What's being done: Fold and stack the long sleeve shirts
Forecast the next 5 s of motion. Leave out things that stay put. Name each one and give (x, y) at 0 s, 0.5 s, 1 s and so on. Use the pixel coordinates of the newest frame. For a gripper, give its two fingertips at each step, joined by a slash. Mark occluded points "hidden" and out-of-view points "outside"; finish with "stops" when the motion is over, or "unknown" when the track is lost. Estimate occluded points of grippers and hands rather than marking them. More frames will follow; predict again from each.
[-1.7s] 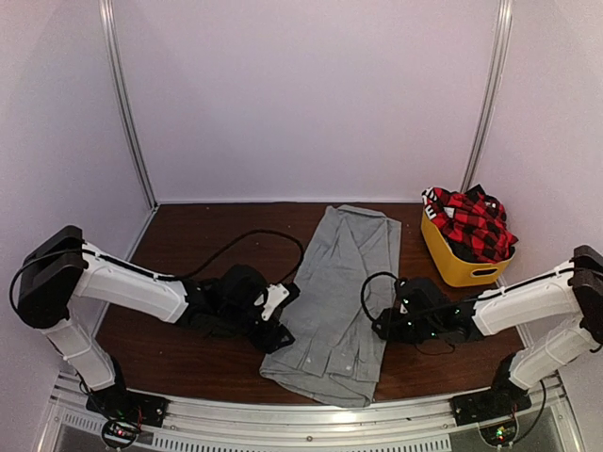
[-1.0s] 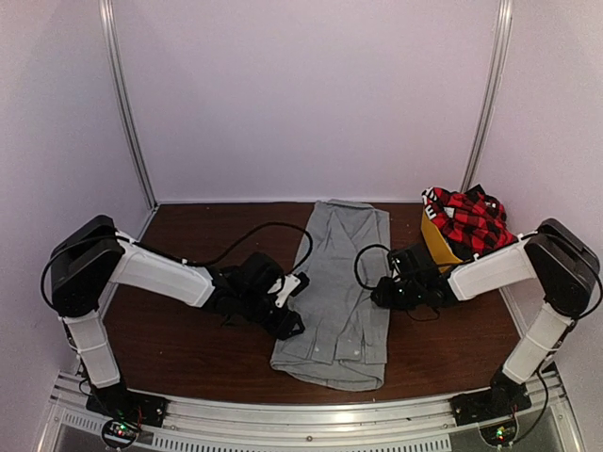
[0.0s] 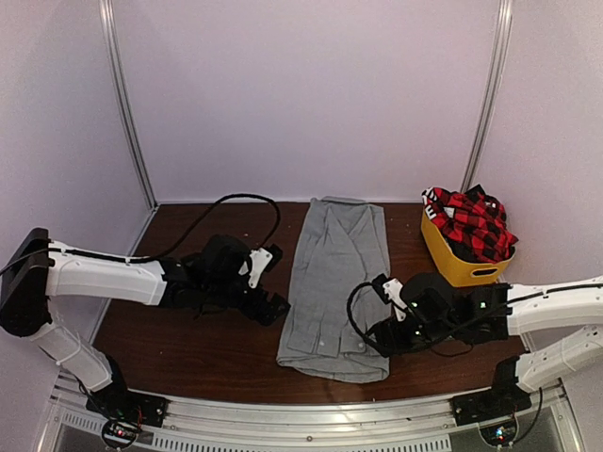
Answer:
grey button-up shirt: (340, 287) (340, 287) (341, 288) (343, 293) (343, 294) (340, 291) (335, 288) (331, 285) (330, 282) (331, 275) (331, 274)
robot's left gripper: (261, 287)/(288, 307) (260, 293)/(286, 313) (275, 323)/(292, 351) (283, 341)/(294, 376) (286, 351)/(291, 373) (289, 375)/(289, 376) (289, 364)/(290, 365) (287, 292)/(287, 292) (291, 288)/(291, 288) (296, 277)/(297, 278) (292, 274)/(296, 276)
robot's right gripper: (364, 339)/(387, 325) (358, 380)/(377, 360) (364, 371)/(366, 369) (366, 376)/(366, 375) (366, 375)/(367, 374) (368, 390)/(368, 390) (360, 371)/(361, 370) (361, 296)/(362, 295) (361, 287)/(363, 287) (365, 275)/(377, 271) (371, 268)/(394, 265)

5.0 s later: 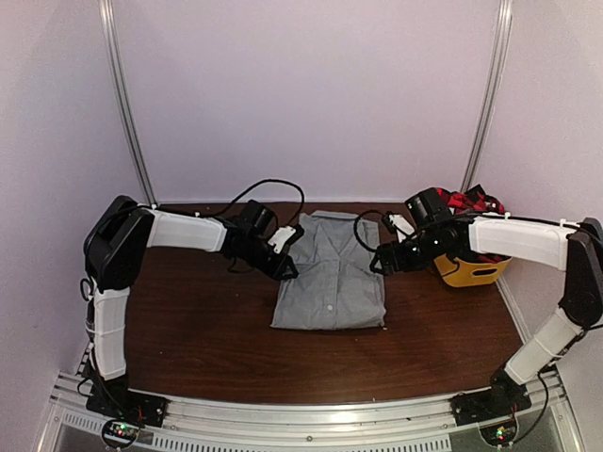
grey button-up shirt: (331, 274) (331, 274) (331, 274) (330, 274) (329, 276) (328, 276) (328, 276) (326, 278) (329, 290) (334, 308) (337, 314)
robot's left gripper: (292, 273)/(297, 276) (291, 269)/(296, 272) (277, 264)/(284, 267) (301, 291)/(306, 293) (297, 310)/(300, 311) (282, 310)/(288, 314) (269, 295)/(277, 300) (251, 291)/(274, 303) (246, 277)/(269, 295) (271, 322)/(282, 362) (280, 341)/(283, 371)
robot's right gripper: (371, 268)/(394, 265) (364, 280)/(383, 280) (370, 276)/(387, 275) (353, 316)/(366, 313) (351, 323)/(370, 318) (363, 316)/(386, 307) (358, 338)/(380, 321) (353, 345)/(366, 332) (353, 360)/(354, 359) (366, 379)/(367, 378) (371, 380)/(372, 379)

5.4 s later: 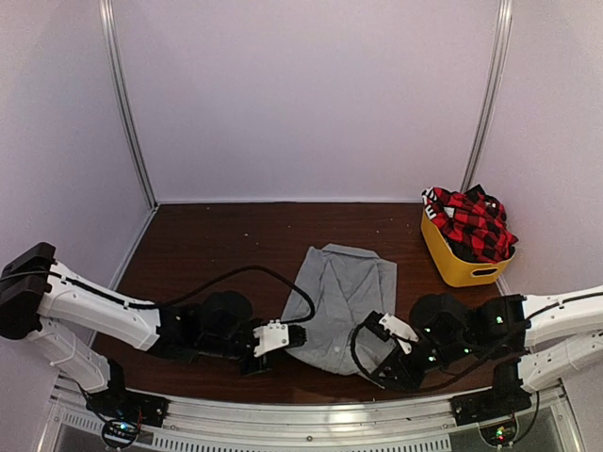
grey button-up shirt: (340, 314) (341, 313) (339, 314) (332, 318) (324, 322) (316, 326) (306, 333) (308, 335) (311, 335) (310, 332) (311, 327)
robot's left gripper: (291, 354)/(291, 354) (292, 334)/(292, 334) (290, 332)/(290, 333) (269, 350)/(270, 350) (276, 326)/(276, 326) (291, 296)/(291, 296) (263, 309)/(263, 309) (262, 323)/(262, 323) (281, 306)/(281, 306) (282, 298)/(282, 298) (290, 285)/(292, 284)
robot's right gripper: (373, 378)/(377, 372) (358, 382)/(379, 356) (361, 382)/(377, 363) (351, 394)/(352, 392) (356, 353)/(357, 352) (363, 326)/(365, 326) (345, 355)/(346, 354) (341, 358)/(341, 358) (350, 343)/(351, 343) (357, 325)/(364, 331) (361, 313)/(368, 318)

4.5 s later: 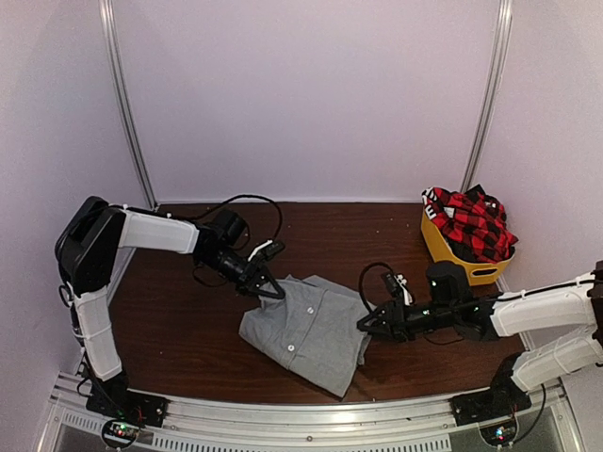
grey button-up shirt: (310, 331) (311, 327) (311, 324) (312, 324) (312, 324) (312, 324) (312, 324) (312, 326) (314, 338) (375, 277) (406, 256)
robot's left gripper: (283, 298)/(283, 297) (291, 285)/(292, 284) (286, 285)/(290, 284) (270, 251)/(276, 252) (296, 321)/(302, 324) (303, 334)/(311, 338) (303, 333)/(311, 336) (300, 331)/(308, 335) (292, 328)/(301, 332) (251, 279)/(272, 284) (211, 267)/(238, 267)
robot's right gripper: (358, 325)/(365, 330) (361, 313)/(369, 318) (367, 318)/(376, 322) (382, 296)/(398, 299) (344, 277)/(368, 275) (324, 287)/(344, 280) (318, 291)/(333, 281) (321, 306)/(327, 301) (323, 319)/(323, 319) (372, 265)/(373, 264) (400, 222)/(403, 221)

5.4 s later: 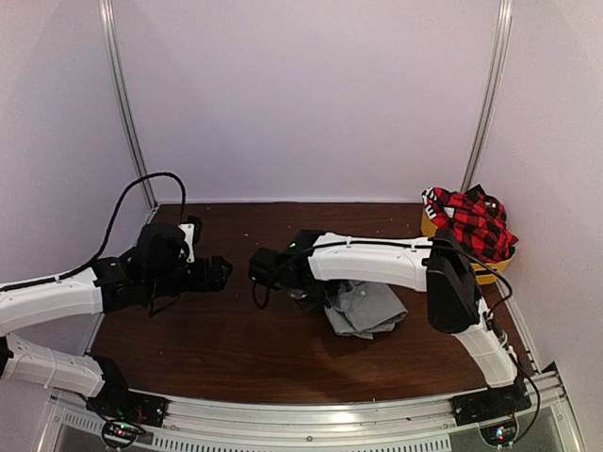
grey button-up shirt: (352, 298) (337, 303) stops
robot's left gripper: (201, 267)/(231, 267) (193, 262)/(223, 261) (232, 287)/(256, 286) (280, 310)/(296, 309) (295, 315)/(300, 315) (297, 313)/(297, 313) (295, 315)/(295, 315) (293, 315)/(293, 315) (287, 309)/(287, 309) (322, 297)/(322, 297) (337, 326)/(337, 326)
robot's right gripper: (323, 291)/(332, 283) (273, 327)/(302, 304) (341, 283)/(373, 275) (368, 303)/(397, 300) (374, 316)/(400, 313) (387, 321)/(411, 318) (387, 321)/(411, 319) (389, 315)/(413, 314) (397, 309)/(421, 310) (400, 291)/(420, 293) (373, 306)/(388, 306)

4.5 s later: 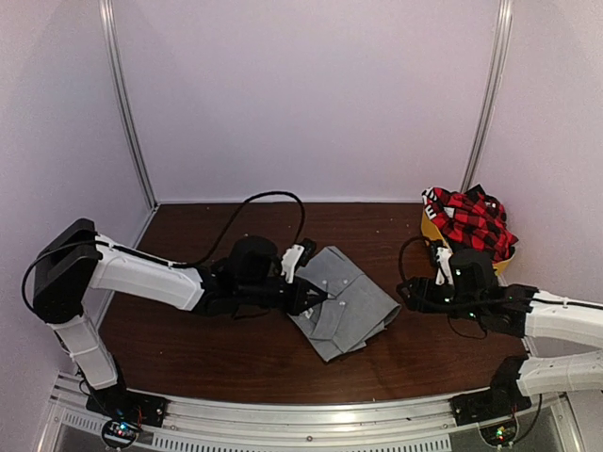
grey button-up shirt: (339, 304) (339, 304) (334, 305) (332, 308) (332, 308) (332, 309) (325, 316) (325, 316) (325, 316) (322, 325) (334, 307)
robot's left gripper: (326, 297)/(326, 297) (336, 327)/(336, 327) (316, 336)/(316, 336) (302, 331)/(302, 331) (296, 327)/(296, 327) (284, 316)/(287, 317) (271, 315)/(288, 318) (266, 322)/(293, 327) (262, 327)/(288, 332) (257, 328)/(284, 334) (247, 318)/(275, 320)
robot's right gripper: (397, 289)/(418, 290) (373, 309)/(388, 309) (372, 333)/(387, 330) (371, 297)/(390, 295) (339, 285)/(358, 282) (340, 299)/(358, 299) (328, 306)/(357, 307) (328, 251)/(357, 242) (320, 281)/(335, 267) (338, 285)/(340, 283) (377, 281)/(378, 281)

